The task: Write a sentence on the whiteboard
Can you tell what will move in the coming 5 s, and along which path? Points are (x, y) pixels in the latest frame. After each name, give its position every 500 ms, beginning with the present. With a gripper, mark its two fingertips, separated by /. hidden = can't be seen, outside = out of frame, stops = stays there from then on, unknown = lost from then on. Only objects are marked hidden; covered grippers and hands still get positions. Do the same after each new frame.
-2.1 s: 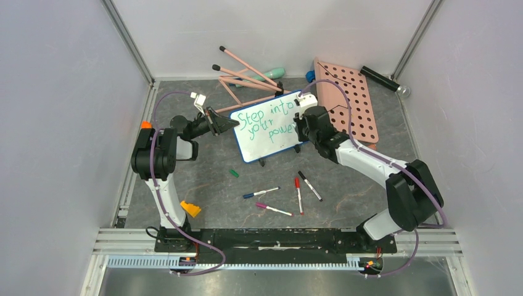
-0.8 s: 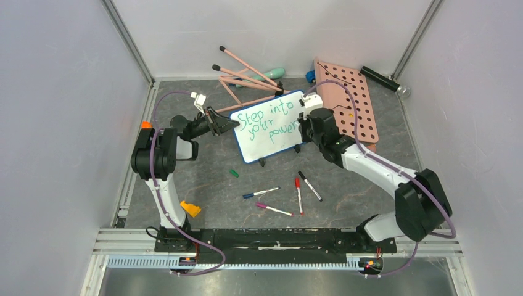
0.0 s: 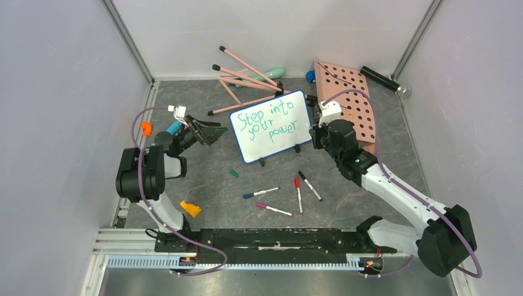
white marker with green ink: (320, 135) (321, 136) (323, 138) (323, 142) (323, 146) (322, 148) (322, 148) (319, 152) (305, 165) (282, 174) (268, 174)
green marker cap: (234, 173) (234, 173) (234, 173) (234, 173) (234, 173) (234, 173) (233, 174) (234, 177) (237, 173) (241, 164) (243, 161)
robot's left gripper: (220, 123)/(227, 128) (209, 122)/(218, 128) (205, 119)/(208, 121) (203, 122)/(204, 116) (204, 156)/(216, 139) (217, 170)/(228, 159) (227, 173)/(233, 167) (233, 171)/(233, 171) (234, 172)/(234, 172) (238, 160)/(238, 160) (241, 158)/(241, 158)
robot's right gripper: (312, 129)/(313, 129) (317, 133)/(318, 133) (319, 134)/(320, 134) (320, 138)/(321, 138) (318, 143)/(319, 143) (318, 144)/(319, 143) (318, 143)/(319, 143) (317, 145)/(318, 145) (301, 166)/(301, 166) (277, 175)/(278, 175) (262, 173)/(263, 172)

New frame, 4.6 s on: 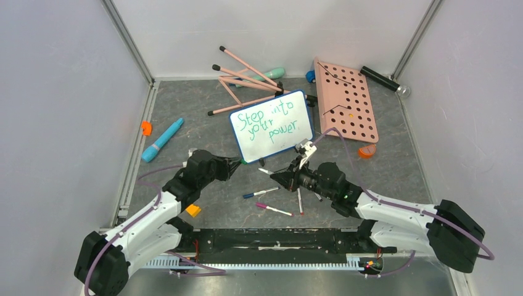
white marker with green ink: (275, 175) (265, 173) (263, 170) (262, 169) (261, 168) (262, 169) (262, 172) (262, 173) (262, 174) (278, 183) (282, 186)
robot's left gripper: (240, 159)/(240, 159) (241, 157)/(241, 157) (241, 157)/(241, 157) (242, 159)/(242, 159) (243, 161)/(243, 161) (243, 162)/(243, 162) (242, 162)/(242, 162) (243, 162)/(243, 162) (243, 162)/(243, 162) (236, 169)/(236, 169) (237, 158)/(237, 158)
robot's right gripper: (271, 174)/(272, 174) (262, 172)/(262, 172) (262, 170)/(262, 169) (261, 169)/(262, 168) (260, 168)/(261, 168) (261, 167)/(262, 167) (263, 172)/(263, 171) (262, 173)/(263, 173) (262, 173)/(262, 173) (279, 187)/(280, 186) (280, 184)/(280, 184)

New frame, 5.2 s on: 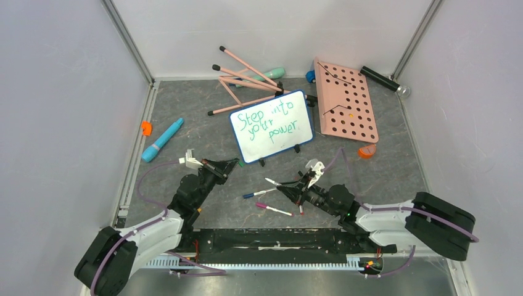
white marker with green ink: (280, 186) (270, 181) (260, 175) (255, 172) (253, 171) (251, 170) (250, 169) (250, 168) (250, 168) (248, 167) (247, 164)
robot's right gripper: (277, 185)/(278, 184) (265, 179)/(265, 178) (256, 174)/(257, 173) (252, 171)/(252, 171) (251, 170)/(251, 170) (250, 169)/(250, 169) (249, 169)/(250, 168) (250, 168)/(250, 168) (250, 168)/(250, 168) (249, 168)/(249, 167) (248, 162)/(248, 162)

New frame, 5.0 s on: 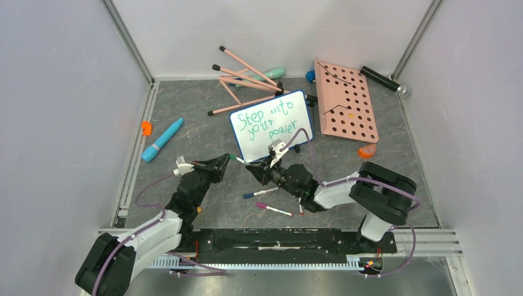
white marker with green ink: (247, 164) (247, 158) (252, 159) (259, 162) (266, 172) (262, 174) (260, 176) (264, 174) (292, 172) (293, 184) (287, 191)
green marker cap: (232, 156) (234, 148) (241, 150) (246, 155) (251, 168) (247, 172) (245, 172) (249, 170) (281, 164) (280, 176) (276, 181)
robot's left gripper: (229, 155)/(229, 155) (234, 151)/(234, 151) (259, 167)/(259, 167) (238, 168)/(243, 158) (243, 176)/(248, 164) (247, 172)/(248, 164) (245, 166)/(245, 166) (242, 175)/(242, 163) (221, 164)/(232, 150) (210, 164)/(228, 157) (196, 151)/(217, 146)
robot's right gripper: (247, 163)/(248, 163) (243, 155)/(244, 155) (249, 154)/(250, 154) (261, 154)/(261, 153) (262, 171)/(263, 170) (258, 174)/(259, 173) (254, 176)/(255, 175) (257, 175)/(258, 174) (297, 168)/(298, 168) (290, 175)/(301, 173) (327, 157)/(347, 157)

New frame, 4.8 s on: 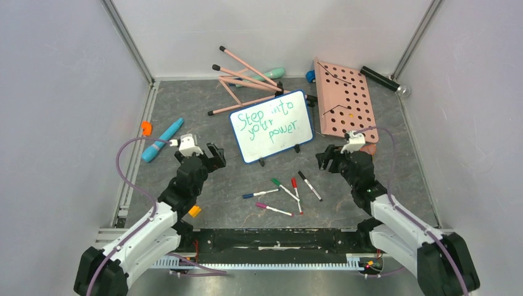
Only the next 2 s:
robot's left gripper: (200, 154)/(221, 149) (182, 147)/(204, 142) (179, 147)/(199, 143) (182, 144)/(203, 140) (183, 143)/(204, 140)
robot's right gripper: (317, 154)/(332, 154) (345, 158)/(366, 159) (352, 143)/(374, 145) stops

